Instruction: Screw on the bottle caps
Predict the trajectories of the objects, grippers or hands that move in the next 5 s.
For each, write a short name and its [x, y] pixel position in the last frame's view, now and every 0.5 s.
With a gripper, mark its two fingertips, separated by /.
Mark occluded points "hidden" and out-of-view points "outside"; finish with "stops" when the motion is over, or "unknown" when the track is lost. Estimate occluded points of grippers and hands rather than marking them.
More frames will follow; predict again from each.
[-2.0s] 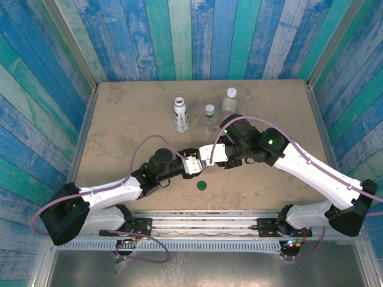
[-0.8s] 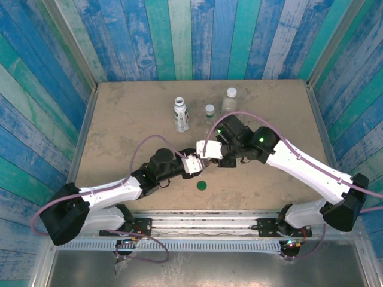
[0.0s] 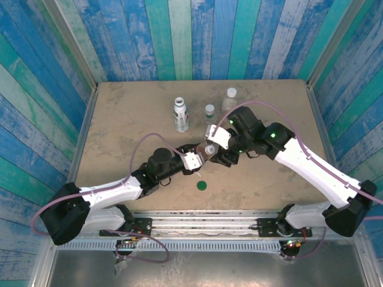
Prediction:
robot's right gripper: [210, 160]/[215, 144] [211, 159]/[210, 148] [209, 153]/[211, 147] [207, 153]/[216, 144] [212, 157]/[212, 143] [211, 156]/[210, 150] [207, 152]/[212, 150] [213, 159]/[215, 144] [210, 161]/[209, 149] [209, 158]/[210, 151] [203, 153]/[212, 147]

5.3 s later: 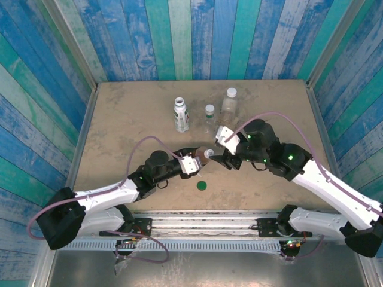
amber tea bottle: [198, 160] [198, 161] [197, 160] [196, 159] [197, 160] [198, 161] [200, 159] [202, 158] [203, 156] [203, 156] [218, 146]
small white cap: [209, 154] hidden hidden [207, 152] [208, 155] [208, 156] [208, 153] [209, 150] [209, 147] [209, 147] [223, 136]
robot's left gripper: [201, 150]/[206, 163] [201, 152]/[206, 165] [201, 152]/[206, 166] [198, 149]/[204, 162] [200, 151]/[205, 165] [201, 152]/[205, 166] [201, 152]/[206, 166] [201, 149]/[206, 162] [205, 148]/[210, 161] [204, 148]/[210, 161] [201, 141]/[212, 163]
robot's right gripper: [210, 157]/[216, 141] [210, 159]/[210, 153] [210, 160]/[209, 153] [204, 154]/[209, 151] [212, 157]/[218, 143] [208, 162]/[209, 151] [207, 158]/[209, 152] [207, 159]/[215, 144] [204, 149]/[210, 140] [203, 150]/[207, 142] [209, 142]/[214, 137]

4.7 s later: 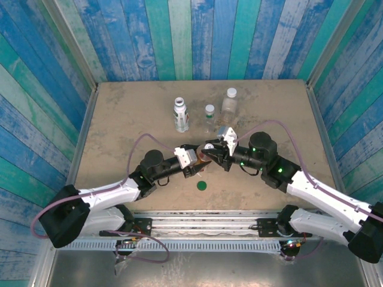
amber tea bottle: [203, 156] [230, 138] [243, 126] [246, 122] stops
small white cap: [209, 147] [235, 127] hidden hidden hidden [252, 108] stops
white labelled bottle: [181, 115] [181, 115] [181, 115] [181, 115] [181, 115] [181, 115] [182, 116] [188, 129] [191, 142] [192, 149] [193, 152]
robot's left gripper: [205, 148]/[210, 161] [190, 141]/[203, 159] [172, 135]/[188, 147] [166, 128]/[183, 138] [164, 124]/[181, 132] [162, 129]/[179, 138] [162, 131]/[179, 140] [165, 131]/[180, 141] [184, 139]/[196, 155] [191, 140]/[199, 154] [191, 140]/[199, 154]
robot's right gripper: [203, 150]/[206, 144] [225, 128]/[231, 124] [243, 110]/[250, 109] [242, 109]/[256, 105] [208, 108]/[225, 94] [176, 113]/[189, 99] [172, 105]/[179, 98] [179, 115]/[184, 110] [186, 140]/[189, 133] [185, 144]/[188, 137] [186, 144]/[188, 137]

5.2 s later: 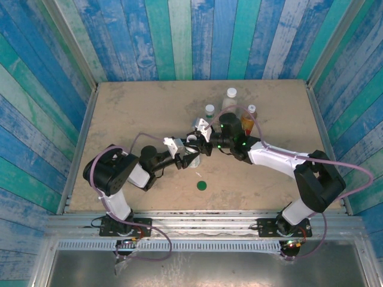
green cap: [202, 185] [202, 185] [202, 185] [202, 185] [202, 185] [202, 184] [202, 171] [200, 149] [197, 144] stops
robot's right gripper: [186, 144]/[188, 137] [185, 144]/[190, 132] [203, 159]/[212, 145] [206, 192]/[213, 178] [201, 192]/[206, 181] [200, 190]/[203, 183] [202, 176]/[205, 169] [197, 149]/[202, 141] [194, 147]/[198, 139] [193, 146]/[198, 138] [194, 148]/[202, 136]

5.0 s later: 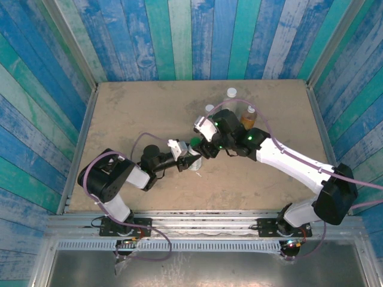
white labelled bottle: [194, 155] [195, 155] [195, 155] [195, 155] [195, 155] [197, 156] [199, 158] [202, 161] [204, 165] stops
green cap: [195, 142] [195, 142] [196, 142] [196, 143] [195, 142] [197, 144] [201, 147] [206, 150] [212, 158] stops
robot's left gripper: [196, 146]/[201, 155] [196, 146]/[201, 155] [196, 146]/[201, 155] [196, 146]/[201, 155] [196, 145]/[201, 155] [196, 146]/[201, 155] [197, 147]/[201, 156] [206, 153]/[209, 163] [212, 158]/[214, 170] stops
robot's right gripper: [194, 148]/[202, 136] [198, 139]/[204, 132] [195, 139]/[199, 135] [197, 141]/[199, 140] [202, 147]/[206, 143] [195, 140]/[198, 138] [201, 149]/[203, 147] [217, 157]/[221, 140] [217, 169]/[216, 155] [214, 164]/[213, 153] [212, 162]/[213, 153]

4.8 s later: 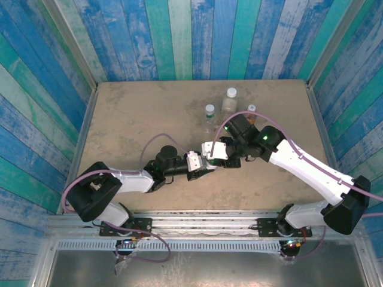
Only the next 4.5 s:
robot's right gripper: [214, 164]/[213, 154] [210, 158]/[216, 152] [217, 156]/[222, 139] [215, 164]/[213, 149] [214, 167]/[212, 156] [210, 162]/[214, 154] [210, 160]/[218, 145] [211, 164]/[211, 149] [213, 168]/[211, 156] [211, 166]/[211, 157]

